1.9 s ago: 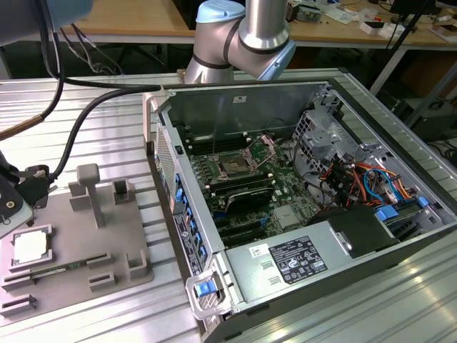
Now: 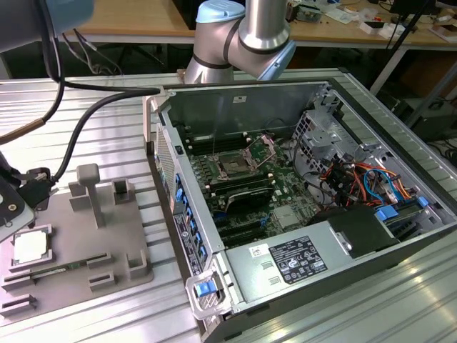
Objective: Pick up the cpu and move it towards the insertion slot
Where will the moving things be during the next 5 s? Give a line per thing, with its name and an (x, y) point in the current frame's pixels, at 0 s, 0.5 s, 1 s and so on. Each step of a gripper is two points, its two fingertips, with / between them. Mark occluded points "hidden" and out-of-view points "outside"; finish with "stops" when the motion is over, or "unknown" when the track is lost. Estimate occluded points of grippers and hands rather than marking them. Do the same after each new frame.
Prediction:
gripper: (36, 221)/outside (39, 228)/(2, 237) (40, 233)/(3, 241) (40, 233)/(3, 241) (40, 233)/(3, 241) (41, 233)/(4, 241) (41, 234)/(5, 242) stops

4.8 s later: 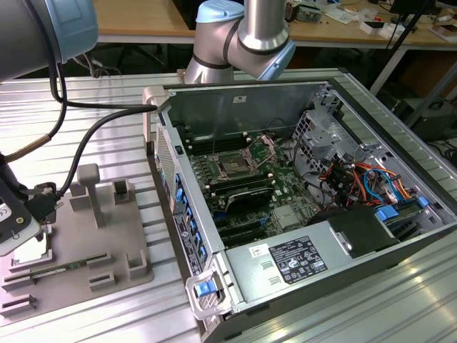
gripper: (44, 234)/(2, 244) (47, 233)/outside (51, 232)/outside (53, 235)/outside (54, 238)/outside stops

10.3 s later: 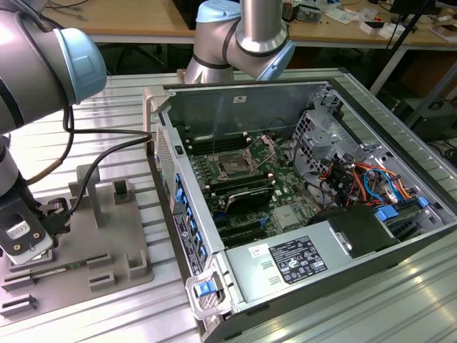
gripper: (60, 240)/(9, 250) (56, 242)/(14, 250) (56, 242)/(15, 250) (56, 242)/(15, 250) (56, 241)/(15, 249) (56, 241)/(16, 249) (54, 242)/(19, 249) (52, 242)/(21, 249) (52, 242)/(20, 248) (51, 240)/(19, 247) (50, 238)/(17, 245)

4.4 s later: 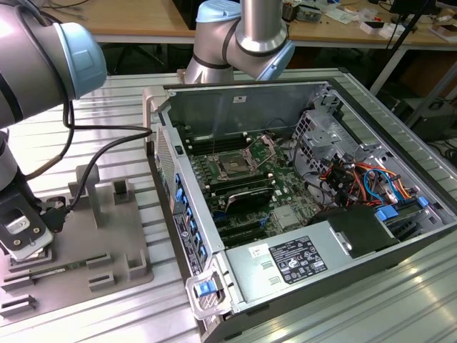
silver square CPU: (29, 244) (28, 243) (27, 242) (26, 241) (25, 240) (25, 239) stops
gripper: (51, 240)/(19, 247) (50, 239)/(18, 246) (49, 237)/(17, 244) (49, 236)/(16, 243) (48, 235)/(15, 242) (48, 234)/(14, 241) stops

